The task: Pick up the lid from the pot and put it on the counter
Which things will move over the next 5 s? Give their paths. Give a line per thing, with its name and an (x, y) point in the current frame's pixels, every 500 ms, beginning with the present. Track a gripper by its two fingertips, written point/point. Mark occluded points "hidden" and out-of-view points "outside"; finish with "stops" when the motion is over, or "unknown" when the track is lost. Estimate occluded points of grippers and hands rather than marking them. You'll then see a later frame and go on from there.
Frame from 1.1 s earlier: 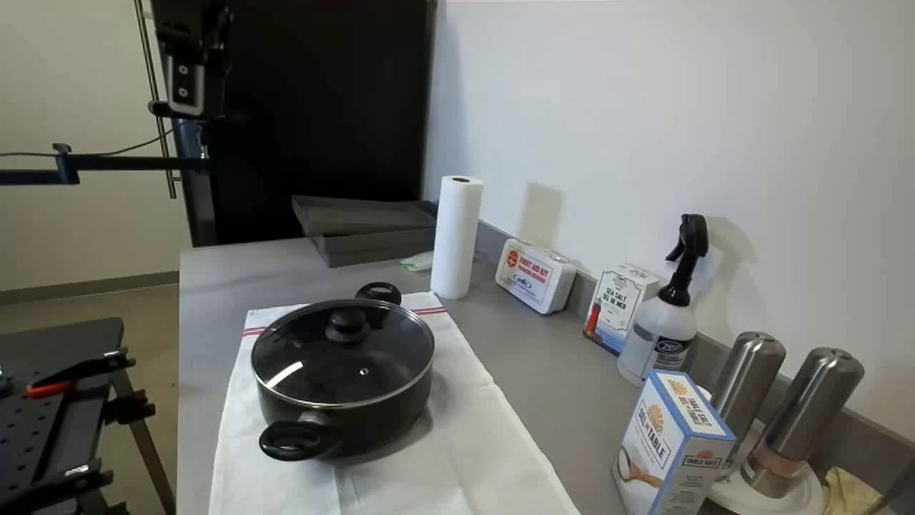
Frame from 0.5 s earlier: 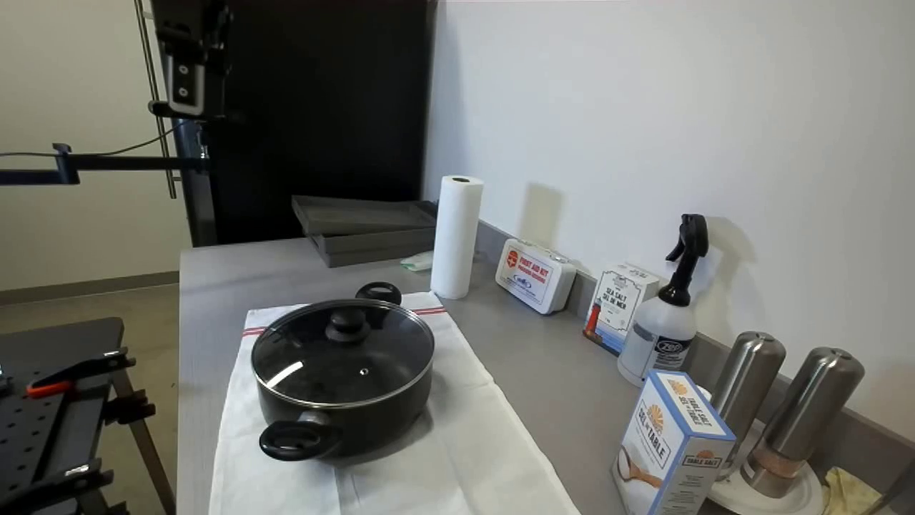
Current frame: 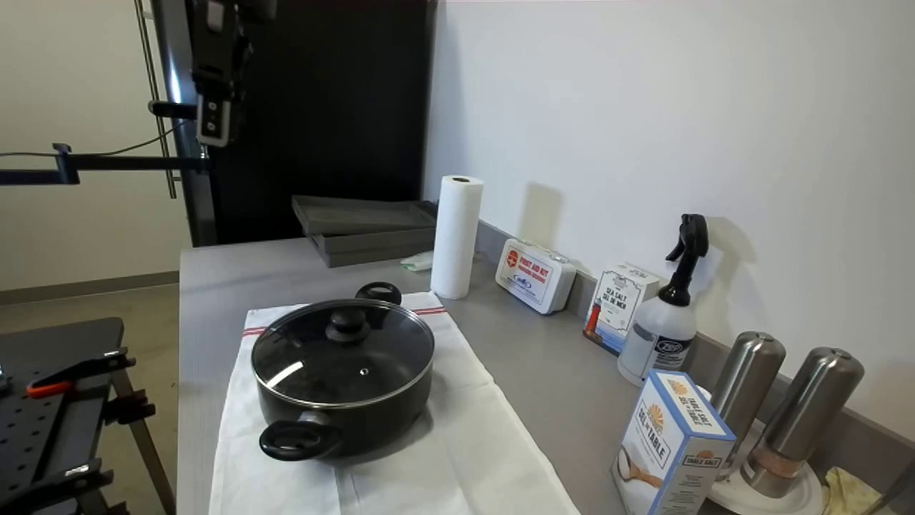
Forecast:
glass pot lid with black knob: (343, 352) (343, 352) (343, 352) (343, 352) (343, 352) (343, 352) (344, 352) (347, 341) (352, 318) (330, 288) (305, 261)
gripper: (212, 145)/(225, 142) (286, 222)/(281, 204) (332, 281)/(319, 252) (339, 318)/(325, 283) (348, 335)/(333, 300) (355, 341)/(338, 307) (354, 338)/(344, 319) (355, 334)/(345, 317) (365, 303)/(351, 290) (343, 275)/(327, 265) (319, 245)/(299, 238)

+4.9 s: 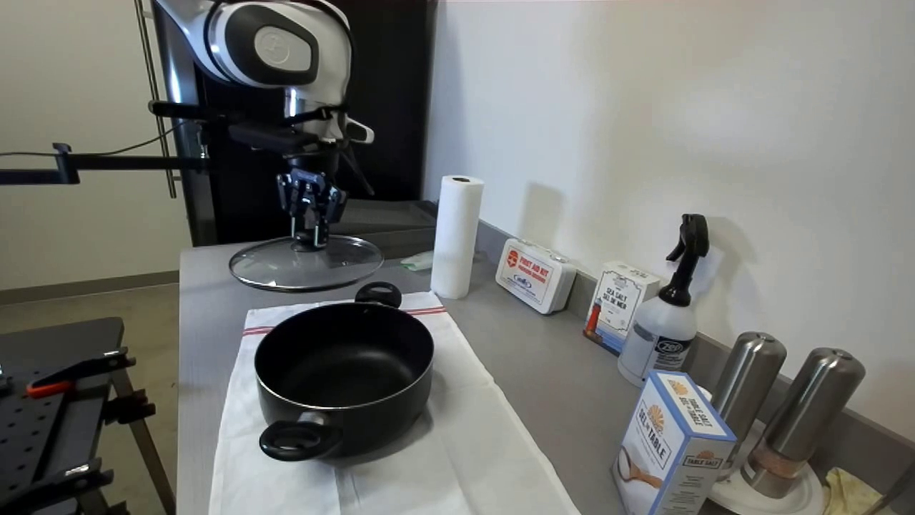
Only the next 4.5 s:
glass pot lid with black knob: (306, 262) (296, 261) (302, 286) (316, 295) (330, 303) (331, 308) stops
gripper: (321, 247)/(302, 240) (312, 246)/(291, 240) (319, 274)/(296, 269) (334, 282)/(312, 277) (345, 293)/(323, 288) (345, 298)/(323, 293) (344, 301)/(323, 296) (346, 306)/(314, 299) (350, 303)/(309, 293) (359, 268)/(317, 262)

